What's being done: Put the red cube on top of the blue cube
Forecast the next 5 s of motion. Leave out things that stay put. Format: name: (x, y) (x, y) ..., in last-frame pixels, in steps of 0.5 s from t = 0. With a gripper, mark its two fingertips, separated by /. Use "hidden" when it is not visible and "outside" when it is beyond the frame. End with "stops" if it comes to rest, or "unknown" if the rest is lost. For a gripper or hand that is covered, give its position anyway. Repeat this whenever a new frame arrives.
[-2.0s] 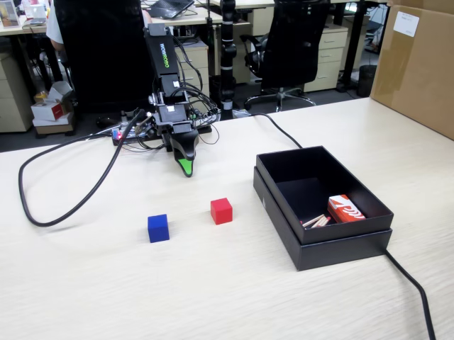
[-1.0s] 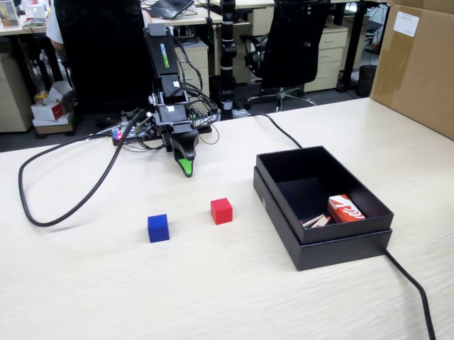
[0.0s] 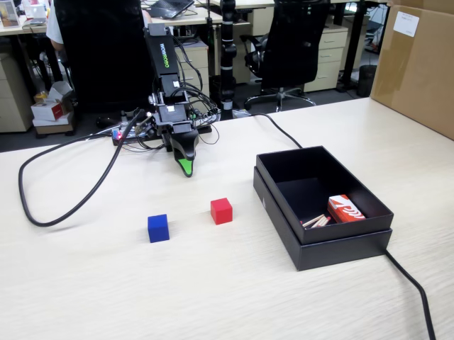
red cube: (221, 211) (221, 211) (221, 211) (221, 211) (221, 211) (221, 211) (220, 210) (220, 210) (211, 195) (197, 178) (179, 191)
black robot gripper: (189, 176)/(191, 159) (189, 174)/(191, 158) (191, 162)/(195, 152) (198, 165)/(204, 161) (212, 188)/(220, 191) (223, 207)/(232, 216) (221, 209)/(228, 219) (219, 212)/(223, 222) (209, 198)/(212, 208) (193, 182)/(196, 191) (176, 194)/(177, 204)

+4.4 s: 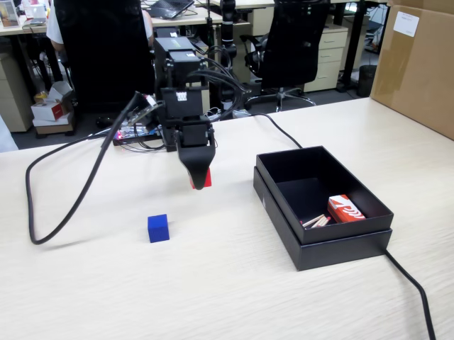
red cube: (200, 176) (183, 188) (165, 201) (155, 208) (155, 209) (156, 209) (158, 210) (158, 210) (157, 211) stops
black robot gripper: (196, 179)/(199, 188) (179, 192)/(181, 202) (162, 204)/(162, 215) (151, 212)/(151, 223) (152, 213)/(151, 223) (153, 213)/(152, 224) (155, 214)/(154, 225) (154, 214)/(153, 225) (154, 214)/(153, 225) (154, 214)/(152, 227) (156, 214)/(157, 227)

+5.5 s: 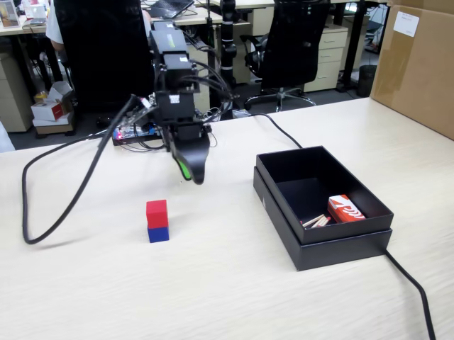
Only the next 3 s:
black robot gripper: (188, 179)/(199, 183) (192, 163)/(199, 160) (188, 171)/(193, 161) (188, 176)/(192, 159) stops

